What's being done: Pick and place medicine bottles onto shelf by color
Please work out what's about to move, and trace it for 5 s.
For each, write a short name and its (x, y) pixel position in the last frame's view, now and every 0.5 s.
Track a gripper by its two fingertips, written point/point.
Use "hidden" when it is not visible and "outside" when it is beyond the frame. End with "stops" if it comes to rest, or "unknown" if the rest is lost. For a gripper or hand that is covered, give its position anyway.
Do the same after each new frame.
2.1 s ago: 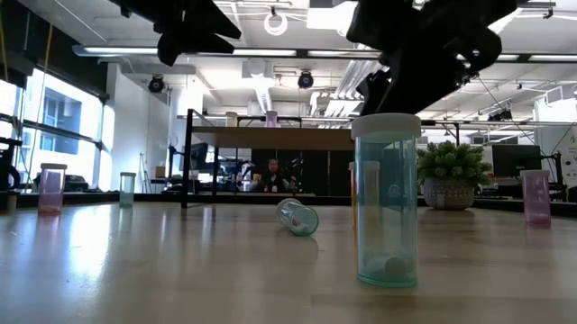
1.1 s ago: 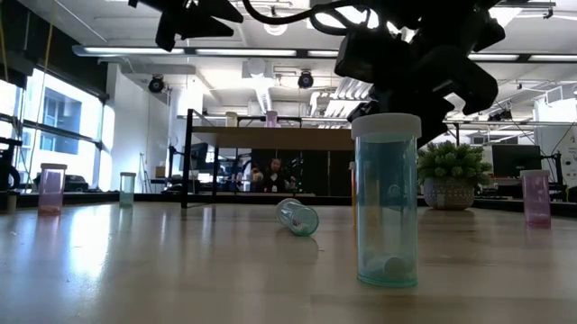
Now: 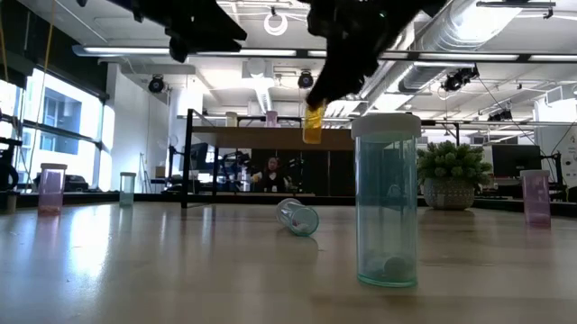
orange medicine bottle: (314, 121) (297, 78) (312, 69) (329, 94) (315, 118) (323, 121) stops
robot's left gripper: (241, 48)/(246, 39) (242, 50)/(246, 39) (242, 50)/(246, 39) (235, 63)/(239, 54) (234, 64)/(238, 55) (234, 64)/(238, 55) (232, 68)/(236, 59) (232, 69)/(235, 61) (232, 69)/(235, 61) (231, 70)/(235, 62) (202, 102)/(205, 93)
robot's right gripper: (309, 104)/(310, 109) (294, 67)/(295, 70) (312, 53)/(316, 54) (326, 93)/(330, 94) (309, 109)/(313, 110) (317, 116)/(321, 118) (316, 119)/(320, 121) (315, 119)/(320, 121) (315, 118)/(321, 121) (308, 105)/(314, 108) (310, 82)/(316, 85)

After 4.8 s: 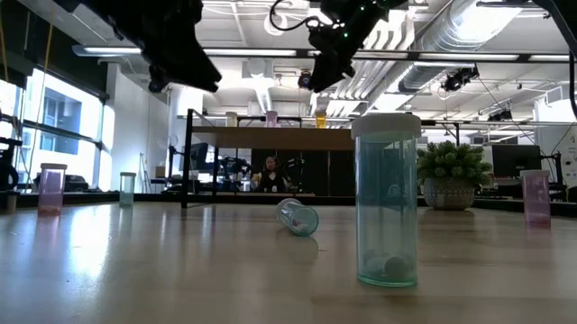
robot's left gripper: (217, 89)/(220, 81) (182, 104)/(183, 92) (171, 97)/(168, 86) (169, 96)/(167, 85) (168, 96)/(165, 84) (160, 95)/(156, 80) stops
robot's right gripper: (309, 89)/(314, 92) (316, 82)/(320, 87) (323, 63)/(324, 73) (368, 85)/(361, 96) (418, 71)/(403, 91) outside/(420, 25) outside outside (439, 73)/(355, 111) (420, 120)/(346, 142) (409, 136)/(343, 153)

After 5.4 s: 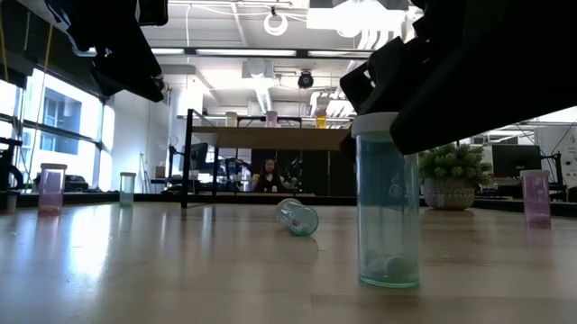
teal medicine bottle: (388, 200) (330, 113) (292, 38) (320, 25) (354, 49) (371, 69) (369, 85) (363, 108) (360, 123) stops
robot's right gripper: (392, 143)/(356, 153) (343, 83)/(323, 98) (286, 11)/(284, 22) (316, 0)/(319, 5) (353, 41)/(358, 42) (369, 64)/(374, 66) (360, 86)/(365, 88) (353, 117)/(358, 119) (356, 120)/(361, 121) (356, 121)/(363, 123) (353, 112)/(362, 115)

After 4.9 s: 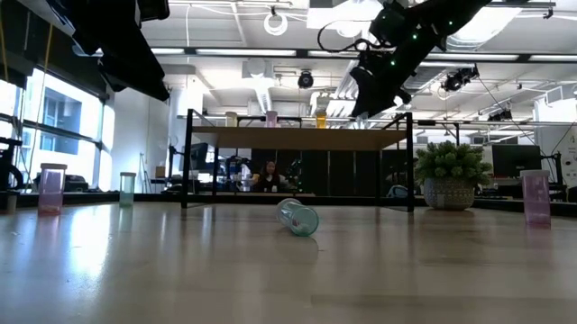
robot's left gripper: (167, 97)/(161, 79) (166, 97)/(161, 79) (166, 97)/(161, 79) (166, 97)/(161, 79) (160, 97)/(152, 76) (123, 127)/(124, 111) (85, 141)/(96, 133) (25, 152)/(38, 147) (30, 174)/(51, 179) (52, 173)/(73, 181) (53, 175)/(69, 182)
robot's right gripper: (353, 117)/(362, 120) (361, 87)/(370, 92) (381, 74)/(387, 82) (424, 95)/(428, 103) (465, 92)/(469, 105) (471, 84)/(474, 97) (467, 85)/(470, 97) (467, 84)/(470, 97) (464, 81)/(467, 94) stops

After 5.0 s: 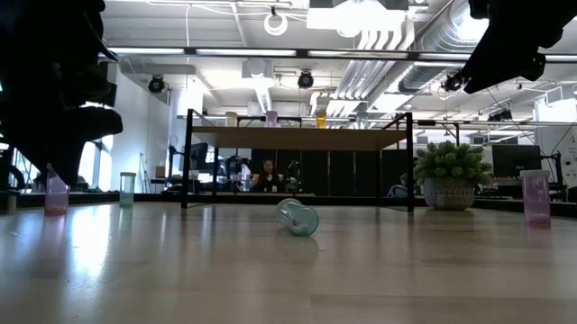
pink medicine bottle: (58, 189) (59, 190) (119, 149) (206, 95) (249, 65) (262, 79) (268, 105) (267, 115) stops
robot's left gripper: (53, 175)/(69, 182) (56, 176)/(67, 181) (119, 140)/(127, 142) (207, 86)/(215, 84) (242, 60)/(250, 56) (260, 76)/(267, 73) (264, 104)/(270, 102) (261, 115)/(268, 114) (262, 115)/(269, 113) (267, 112)/(275, 111) (265, 113)/(274, 111)

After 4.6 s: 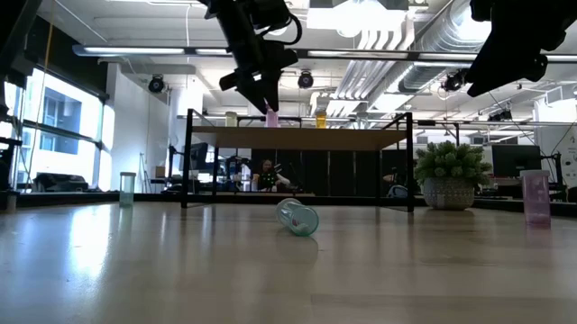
robot's left gripper: (266, 113)/(274, 111) (265, 113)/(273, 112) (262, 114)/(270, 113) (261, 107)/(269, 105) (257, 99)/(264, 97) (283, 85)/(292, 84) (299, 101)/(310, 104) (289, 107)/(300, 112) (293, 104)/(303, 109) (262, 58)/(271, 62) (214, 37)/(223, 37)
robot's right gripper: (466, 83)/(469, 96) (466, 83)/(469, 96) (466, 83)/(469, 96) (466, 83)/(469, 96) (466, 83)/(469, 95) (466, 83)/(469, 95) (466, 83)/(469, 96) (462, 77)/(466, 92) (458, 73)/(462, 88) (411, 49)/(417, 64) (377, 32)/(382, 45)

